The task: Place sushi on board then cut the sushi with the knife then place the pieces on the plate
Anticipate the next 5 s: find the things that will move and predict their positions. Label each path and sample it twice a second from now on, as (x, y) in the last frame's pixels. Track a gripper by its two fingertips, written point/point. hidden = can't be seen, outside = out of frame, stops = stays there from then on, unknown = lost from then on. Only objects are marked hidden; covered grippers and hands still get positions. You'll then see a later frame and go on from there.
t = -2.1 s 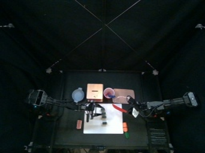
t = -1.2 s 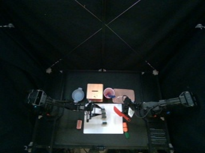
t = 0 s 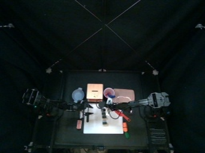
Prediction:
dark green sushi piece: (103, 110) (103, 110) (103, 110) (105, 108) (111, 106) (116, 102) (118, 101) stops
right gripper: (103, 111)/(103, 105) (103, 112)/(103, 106) (103, 112)/(103, 107) (105, 110)/(106, 107) (110, 107)/(111, 104) (115, 104)/(117, 101) (117, 102)/(119, 99) (117, 101)/(119, 98) (112, 106)/(114, 102) (107, 111)/(109, 106) (104, 114)/(105, 110)

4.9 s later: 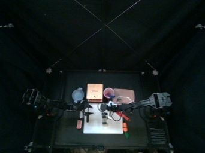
dark green sushi piece: (104, 114) (104, 114) (104, 114) (109, 110) (117, 104) (123, 99) (123, 98) (123, 99) hidden hidden (123, 99)
right gripper: (104, 114)/(105, 109) (104, 115)/(104, 110) (104, 115)/(104, 112) (108, 112)/(109, 109) (116, 106)/(117, 102) (122, 101)/(123, 98) (122, 99)/(124, 96) (119, 103)/(122, 98) (113, 110)/(115, 105) (108, 115)/(109, 110) (103, 119)/(104, 114)

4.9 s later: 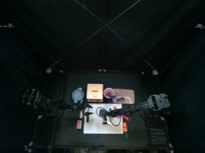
dark green sushi piece: (104, 118) (104, 118) (104, 118) (111, 109) (125, 101) (129, 98) (128, 99) hidden (127, 99) stops
right gripper: (103, 119)/(104, 114) (104, 120)/(104, 115) (104, 120)/(104, 116) (110, 110)/(111, 107) (124, 102)/(126, 99) (128, 99)/(130, 96) (127, 99)/(130, 95) (121, 104)/(124, 99) (112, 115)/(113, 109) (105, 123)/(105, 117) (104, 125)/(104, 120)

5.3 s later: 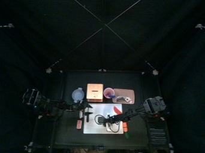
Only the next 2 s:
dark green sushi piece: (104, 123) (109, 115) (119, 101) (124, 95) hidden
right gripper: (104, 126)/(104, 122) (109, 117)/(109, 113) (118, 102)/(119, 99) (122, 96)/(125, 93) (120, 97)/(124, 92)

